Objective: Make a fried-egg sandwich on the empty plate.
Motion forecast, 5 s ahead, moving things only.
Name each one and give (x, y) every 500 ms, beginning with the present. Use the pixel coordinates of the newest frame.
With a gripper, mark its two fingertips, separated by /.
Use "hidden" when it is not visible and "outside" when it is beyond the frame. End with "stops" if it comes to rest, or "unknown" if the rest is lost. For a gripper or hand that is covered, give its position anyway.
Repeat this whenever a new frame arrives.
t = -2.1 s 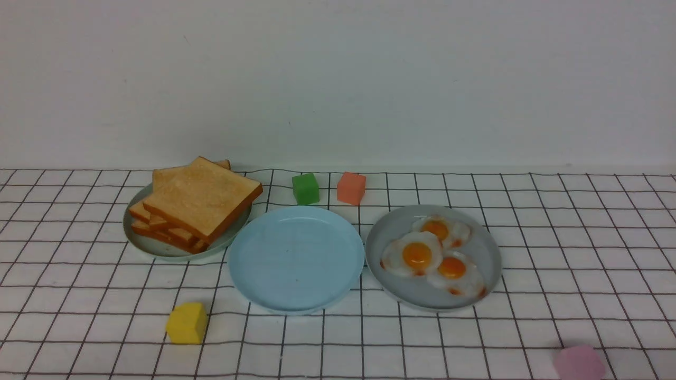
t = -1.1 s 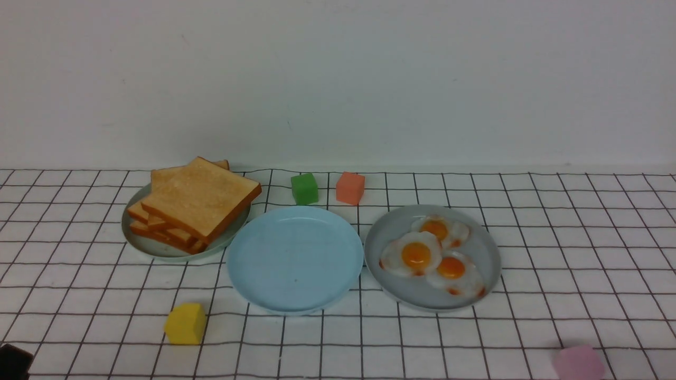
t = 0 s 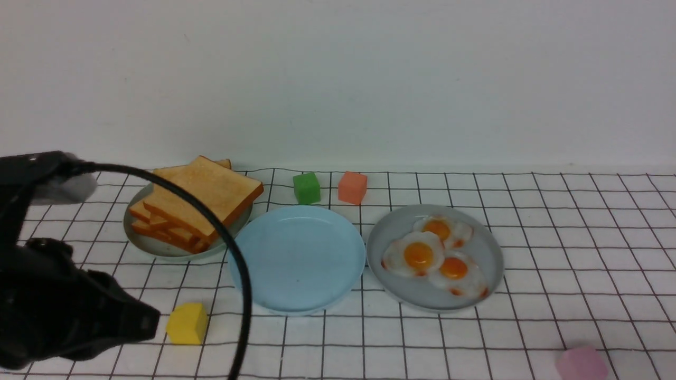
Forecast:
toast slice: (202, 197) (202, 197) (202, 197) (201, 196) (199, 195) (190, 185) (251, 169) (304, 241) (301, 252) (299, 262) (299, 262)
robot's left gripper: (145, 324)/(145, 324) (193, 231)/(193, 231) (211, 206)/(233, 217) (215, 196)/(240, 217) (212, 198)/(235, 217) (210, 187)/(223, 197) (276, 166)/(284, 172) (324, 243)/(331, 250) (311, 238)/(329, 257) (326, 236)/(337, 241) (280, 285)/(280, 285)
robot's right gripper: outside outside outside outside outside outside outside outside outside outside (553, 280)/(563, 277)

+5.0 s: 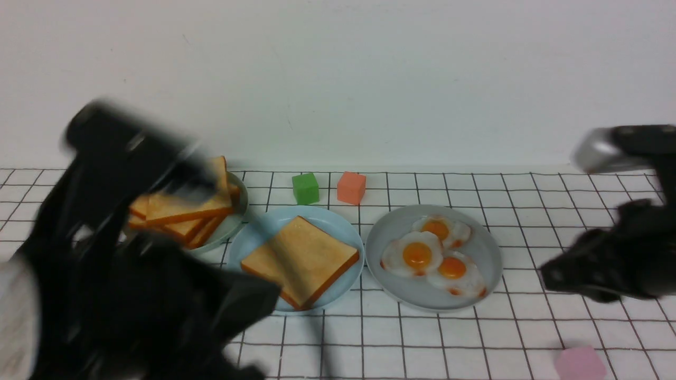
fried egg: (412, 254) (412, 254) (412, 254) (411, 254) (409, 256) (408, 259) (408, 259) (407, 259) (411, 242) (373, 224) (308, 224)
robot's left gripper: (280, 285)/(280, 285) (259, 299)/(259, 299) (263, 294)/(263, 294) (264, 295)/(264, 295) (264, 295)/(264, 295) (265, 295)/(265, 295) (265, 295)/(265, 295) (265, 294)/(265, 294) (276, 301)/(277, 301) (225, 271)/(225, 271) (165, 230)/(165, 230)
robot's right gripper: (553, 280)/(563, 277) (442, 242)/(466, 240) (422, 234)/(445, 232) (420, 235)/(442, 234) (417, 236)/(440, 235) (418, 238)/(441, 238) (416, 246)/(439, 245) (419, 246)/(436, 245) (425, 233)/(431, 232) (415, 184)/(420, 184) (326, 213)/(331, 214)

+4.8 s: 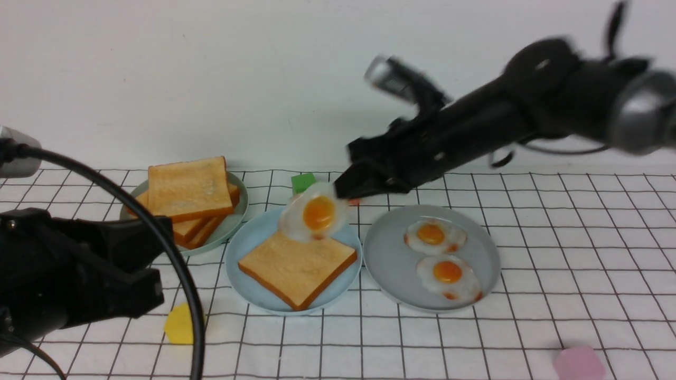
fried egg: (314, 212) (299, 242) (300, 245) (302, 248) (303, 250) (303, 250) (303, 250) (303, 250) (303, 250) (303, 250) hidden
toast slice: (189, 192) (189, 192) (189, 192) (189, 192) (189, 192) (189, 193) (188, 193) (184, 190) (179, 186) (235, 183) (278, 232)
robot's left gripper: (166, 231)/(166, 231) (164, 230)/(165, 230) (168, 249)/(169, 249) (159, 204)/(159, 204) (177, 211)/(177, 211) (169, 214)/(169, 214) (181, 197)/(191, 213) (186, 197)/(199, 221) (191, 200)/(195, 209) (253, 189)/(254, 190) (315, 248)/(317, 250)
robot's right gripper: (340, 189)/(345, 190) (317, 223)/(327, 227) (389, 211)/(411, 212) (545, 214)/(546, 214) (591, 255)/(593, 254) (587, 260)/(589, 259) (583, 258)/(586, 256) (576, 251)/(580, 250) (575, 261)/(578, 259) (579, 276)/(582, 274) (612, 281)/(616, 278)

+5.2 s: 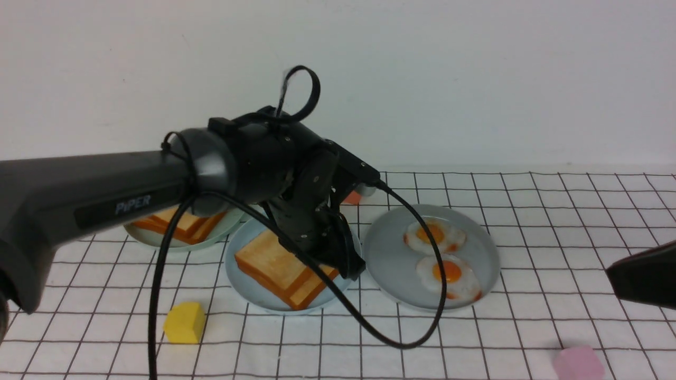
robot's left gripper: (316, 257)/(318, 258) (319, 250)/(327, 256) (313, 250)/(334, 262) (294, 152)/(294, 152) (126, 302)/(126, 302) (128, 377)/(128, 377) outside outside outside (97, 363)/(98, 364) outside
robot's right gripper: (615, 281)/(619, 277) (609, 307)/(614, 304) (605, 315)/(610, 311) outside outside outside outside outside stops

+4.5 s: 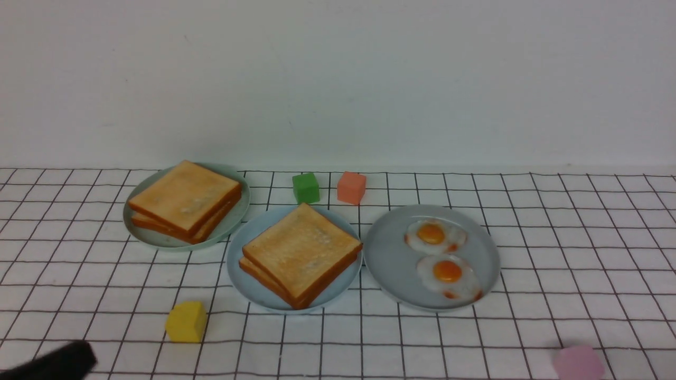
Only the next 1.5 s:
robot's left gripper: (97, 363)/(98, 364) outside stops

